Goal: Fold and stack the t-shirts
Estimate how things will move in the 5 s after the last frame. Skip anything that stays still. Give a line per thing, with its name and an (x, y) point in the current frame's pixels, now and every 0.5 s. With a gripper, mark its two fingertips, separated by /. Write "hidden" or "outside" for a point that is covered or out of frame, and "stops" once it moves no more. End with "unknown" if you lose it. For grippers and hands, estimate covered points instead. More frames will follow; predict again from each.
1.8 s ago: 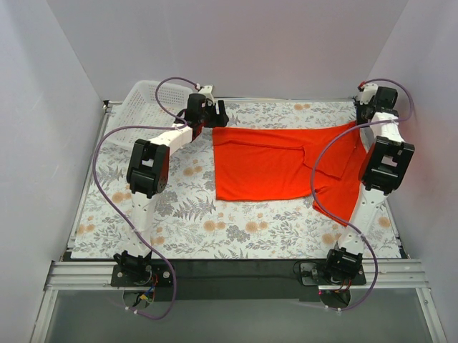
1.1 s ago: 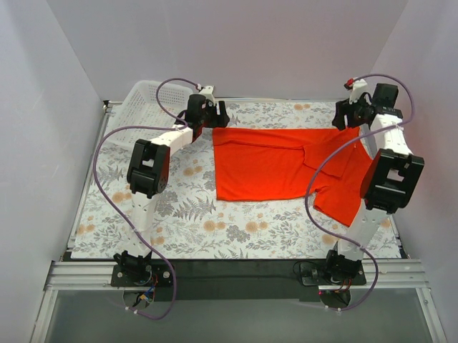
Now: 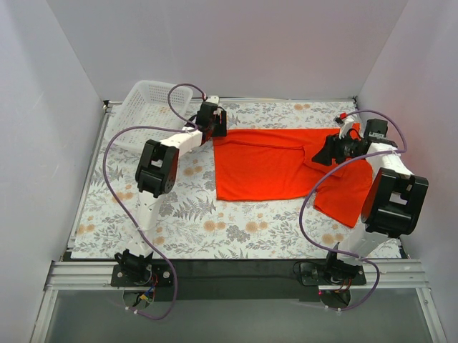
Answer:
red t-shirt: (295, 169) (295, 169) (295, 169) (295, 169) (295, 169) (287, 167) (277, 163) stops
robot's left gripper: (210, 130)/(224, 131) (209, 129)/(224, 129) (208, 126)/(221, 124) (208, 136)/(219, 134) (214, 137)/(219, 137) (210, 135)/(212, 135) (194, 134)/(200, 133) (211, 115)/(226, 118) (206, 182)/(217, 201) (204, 189)/(211, 203) (203, 190)/(206, 195)
robot's right gripper: (312, 159)/(321, 155) (312, 160)/(321, 156) (312, 160)/(321, 156) (312, 160)/(321, 156) (314, 160)/(323, 156) (315, 159)/(324, 156) (317, 159)/(326, 155) (329, 177)/(338, 162) (337, 211)/(338, 197) (332, 218)/(331, 203) (331, 219)/(330, 204)

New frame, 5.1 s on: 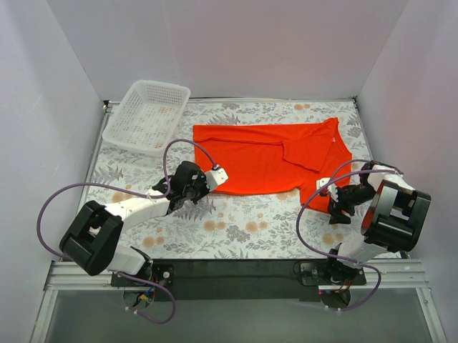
red t-shirt: (276, 162) (275, 161) (274, 159) (273, 157) (273, 154) (273, 151) (273, 150) stops
robot's left gripper: (204, 188)/(206, 191) (207, 191)/(209, 195) (208, 192)/(209, 195) (208, 183)/(210, 185) (212, 160)/(213, 162) (207, 153)/(209, 155) (205, 150)/(207, 152) (204, 150)/(206, 152) (204, 145)/(206, 147) stops
robot's right gripper: (330, 223)/(329, 209) (327, 220)/(327, 209) (333, 206)/(333, 204) (340, 171)/(341, 169) (335, 152)/(335, 151) (320, 139)/(321, 138) (318, 133)/(318, 132) (312, 131)/(313, 130) (314, 127)/(315, 126) (313, 125)/(314, 124) (309, 122)/(310, 121)

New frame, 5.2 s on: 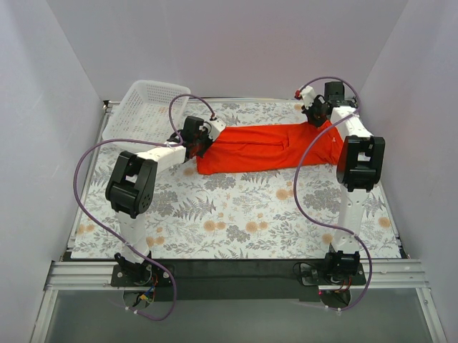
robot's left gripper: (203, 146)/(205, 148) (198, 140)/(208, 148) (190, 135)/(211, 143) (188, 166)/(207, 170) (188, 168)/(208, 171) (189, 169)/(208, 173) (189, 173)/(208, 176) (193, 177)/(207, 177) (197, 165)/(207, 164) (200, 163)/(208, 162) (201, 166)/(204, 166)
robot's right gripper: (309, 123)/(310, 122) (316, 120)/(326, 115) (344, 159)/(355, 154) (336, 163)/(345, 158) (337, 156)/(343, 152) (340, 155)/(342, 154) (348, 147)/(349, 146) (346, 151)/(349, 149) stops

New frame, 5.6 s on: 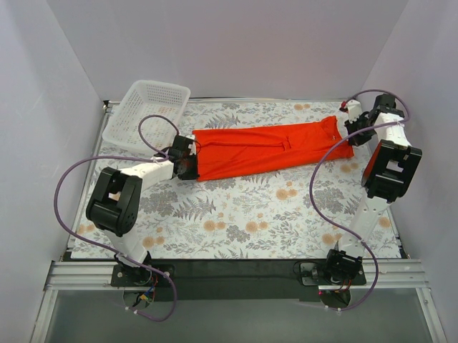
red t-shirt: (272, 149) (272, 150) (272, 150) (272, 150) (272, 150) (272, 150) (272, 150) (272, 150) (272, 150) (272, 149) (271, 164)
robot's left gripper: (195, 177)/(197, 177) (195, 177)/(198, 177) (192, 162)/(207, 161) (184, 165)/(200, 166) (176, 163)/(194, 164) (176, 163)/(194, 164) (177, 163)/(195, 164) (176, 165)/(194, 165) (144, 167)/(165, 164) (140, 168)/(161, 164) (140, 168)/(162, 164)
robot's right gripper: (349, 144)/(350, 144) (347, 152)/(352, 148) (344, 140)/(352, 135) (316, 129)/(322, 126) (316, 128)/(322, 125) (315, 128)/(317, 128) (312, 128)/(318, 125) (273, 162)/(276, 144) (213, 185)/(210, 169) (207, 179)/(207, 174) (225, 204)/(224, 203)

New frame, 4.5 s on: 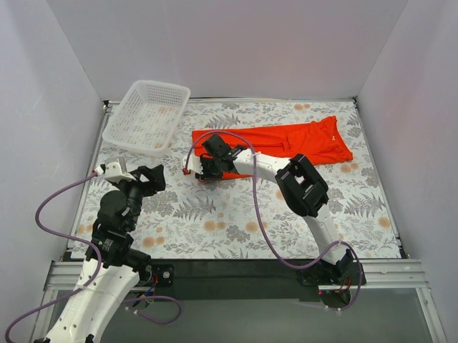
red t-shirt: (272, 149) (271, 164) (268, 180) (268, 184) (268, 184) (268, 184) (257, 178) (241, 171) stops
robot's left gripper: (140, 168)/(161, 164) (140, 168)/(162, 164) (182, 171)/(199, 172) (218, 155)/(231, 156) (246, 156)/(257, 159) (261, 157)/(265, 158) (253, 150)/(255, 151) (219, 148)/(221, 148) (210, 148)/(224, 147) (187, 161)/(202, 163) (182, 183)/(197, 182)
robot's right gripper: (207, 179)/(207, 174) (225, 204)/(224, 203) (254, 250)/(246, 241) (291, 178)/(300, 164) (313, 170)/(326, 166) (314, 171)/(327, 167) (315, 171)/(329, 168) (313, 162)/(325, 164) (278, 156)/(288, 155) (260, 198)/(269, 195) (268, 189)/(277, 187)

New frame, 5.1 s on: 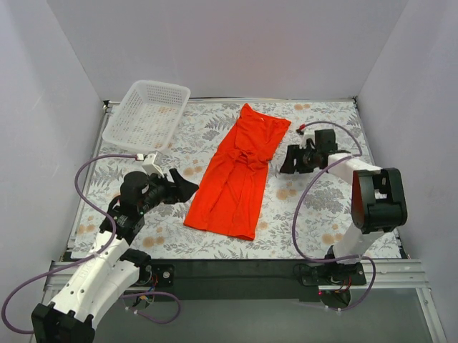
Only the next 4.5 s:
red t-shirt: (238, 173) (238, 173) (241, 170) (245, 166) (245, 166) (245, 166) (247, 167) (249, 170) (251, 169) (253, 160)
robot's left gripper: (183, 186)/(198, 185) (186, 194)/(200, 192) (187, 196)/(201, 194) (191, 201)/(204, 198) (188, 200)/(203, 197) (190, 208)/(204, 206) (197, 213)/(205, 211) (206, 220)/(209, 219) (212, 217)/(214, 216) (221, 195)/(224, 193)
robot's right gripper: (280, 171)/(291, 170) (274, 138)/(283, 141) (279, 133)/(281, 133) (285, 119)/(295, 122) (283, 186)/(288, 162) (262, 244)/(253, 221) (259, 237)/(254, 220) (262, 233)/(262, 231) (266, 229)/(266, 227) (269, 207)/(269, 205)

